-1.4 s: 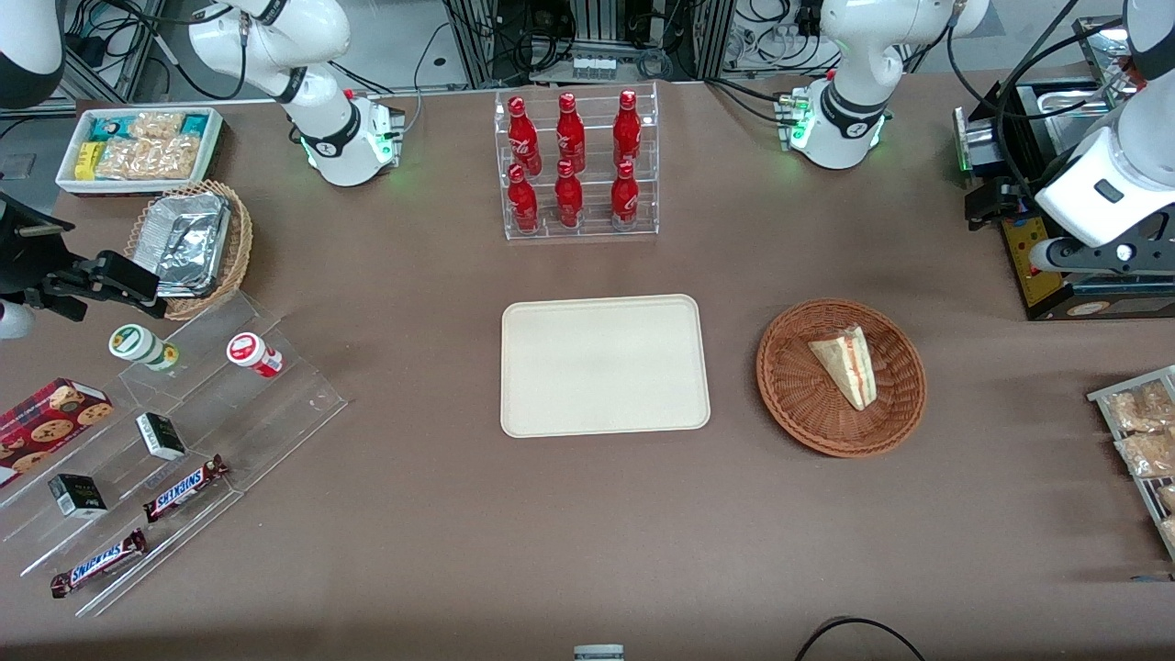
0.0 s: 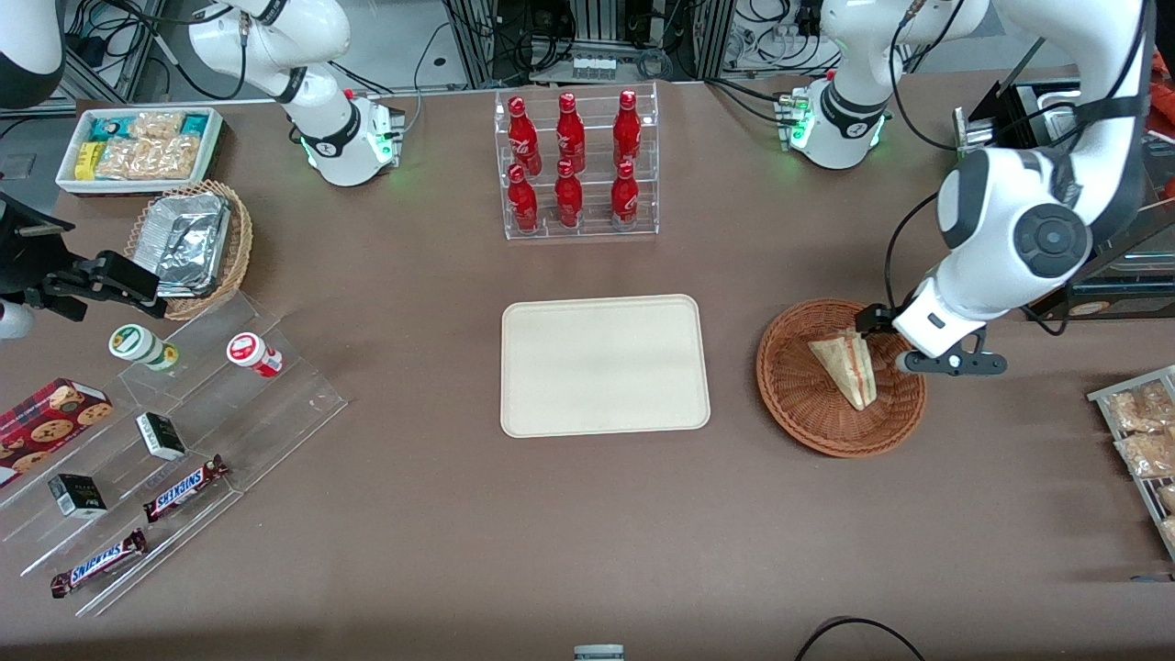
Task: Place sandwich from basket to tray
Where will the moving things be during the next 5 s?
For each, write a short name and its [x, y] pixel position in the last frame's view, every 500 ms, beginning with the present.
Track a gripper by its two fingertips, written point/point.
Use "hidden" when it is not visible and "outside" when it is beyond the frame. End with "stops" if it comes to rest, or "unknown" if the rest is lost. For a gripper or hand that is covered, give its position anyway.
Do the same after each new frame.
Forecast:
triangular sandwich: [846, 365] [846, 365] [846, 365] [846, 365] [846, 359] [792, 358] [694, 365] [632, 367] [610, 359] stops
gripper: [865, 334]/[922, 335] [851, 350]/[896, 327] [837, 353]/[877, 326] [830, 356]/[863, 333] [842, 340]/[855, 332] [788, 326]/[801, 320] [693, 337]/[701, 335] [624, 343]/[631, 341] [600, 336]/[607, 333] [589, 348]/[616, 338] [598, 345]/[650, 326]

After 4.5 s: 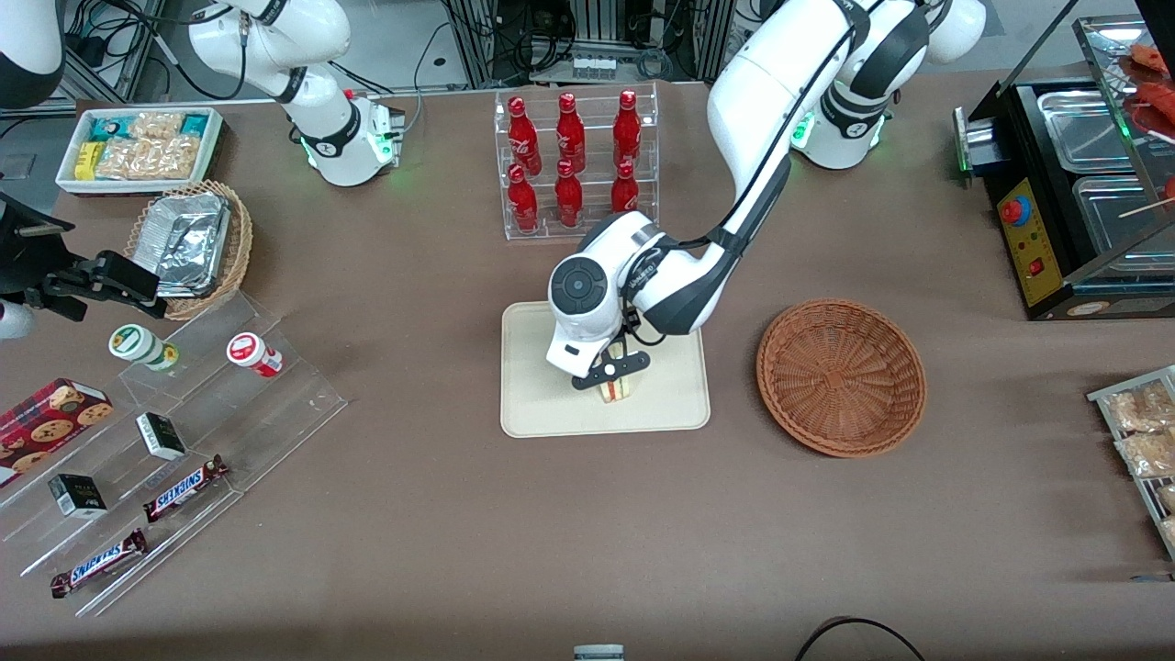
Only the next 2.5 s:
gripper: [590, 347]/[616, 338] [596, 345]/[647, 326] [694, 361]/[748, 339] [792, 339]/[853, 324] [889, 273]/[960, 267] [976, 243]/[1053, 236]

